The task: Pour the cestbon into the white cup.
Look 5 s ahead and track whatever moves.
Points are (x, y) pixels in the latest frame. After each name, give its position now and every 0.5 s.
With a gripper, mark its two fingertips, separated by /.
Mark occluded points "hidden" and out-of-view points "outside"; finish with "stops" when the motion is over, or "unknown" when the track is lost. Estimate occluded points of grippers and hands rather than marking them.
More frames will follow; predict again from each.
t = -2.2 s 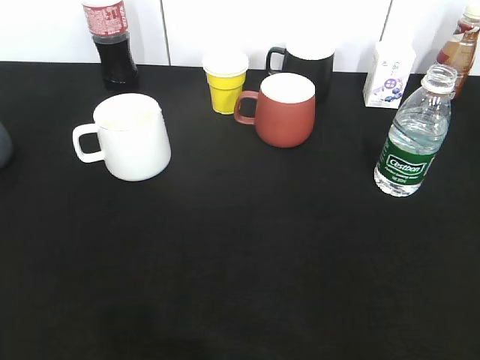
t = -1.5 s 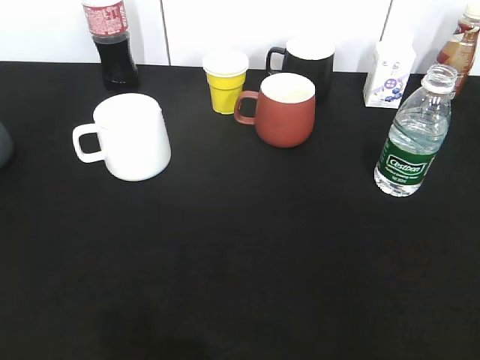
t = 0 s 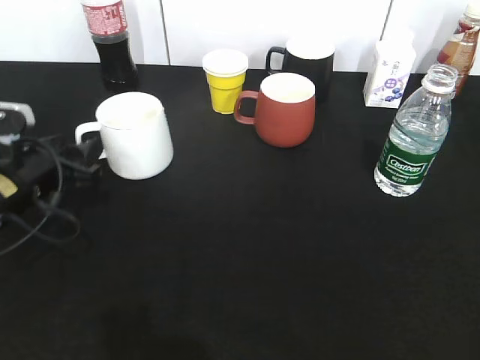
white mug: (131, 135) (138, 112) (145, 88) (148, 81) (148, 84) (148, 86) (174, 94) (283, 126) (346, 140) (348, 154) (347, 163)
green-label Cestbon water bottle: (414, 133) (414, 133) (414, 133) (414, 133) (414, 133) (415, 130) (420, 111) (437, 54) (446, 16) (446, 14) (444, 20)
robot's left gripper: (65, 143)/(95, 144) (109, 113)/(118, 115) (119, 52)/(123, 54) (118, 52)/(123, 53) (119, 55)/(123, 56) (119, 55)/(123, 57) (119, 56)/(123, 58) (232, 92)/(236, 95) (319, 87)/(323, 90) (324, 107)/(328, 110) (323, 108)/(327, 112)
robot's right gripper: outside outside outside outside (449, 142)/outside (389, 165)/(428, 160) (380, 137)/(405, 131) (395, 77)/(425, 56) (404, 20)/outside (409, 27)/outside (411, 28)/outside

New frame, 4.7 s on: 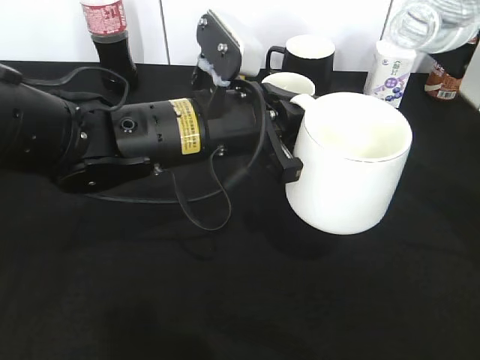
white mug: (347, 162) (347, 164) (347, 168) (345, 170) (273, 152) (200, 134) (145, 120) stops
green-label Cestbon water bottle: (445, 16) (444, 23) (443, 24) (442, 26) (440, 28) (438, 30) (435, 38) (427, 66) (419, 94) (416, 103) (416, 103)
robot's left gripper: (324, 108)/(327, 111) (324, 109)/(327, 113) (326, 116)/(330, 120) (325, 118)/(329, 121) (217, 40)/(220, 42) (106, 95)/(110, 96) (100, 116)/(118, 118) (65, 96)/(88, 106) (73, 107)/(94, 117) (55, 169)/(77, 174) outside
robot's right gripper: (410, 28)/outside (412, 28)/outside (417, 21)/outside (417, 19)/outside (396, 22)/(424, 6) (398, 19)/(426, 4) (399, 17)/(427, 2) (387, 100)/(415, 93) (375, 125)/(412, 116) (423, 129)/(467, 121) outside

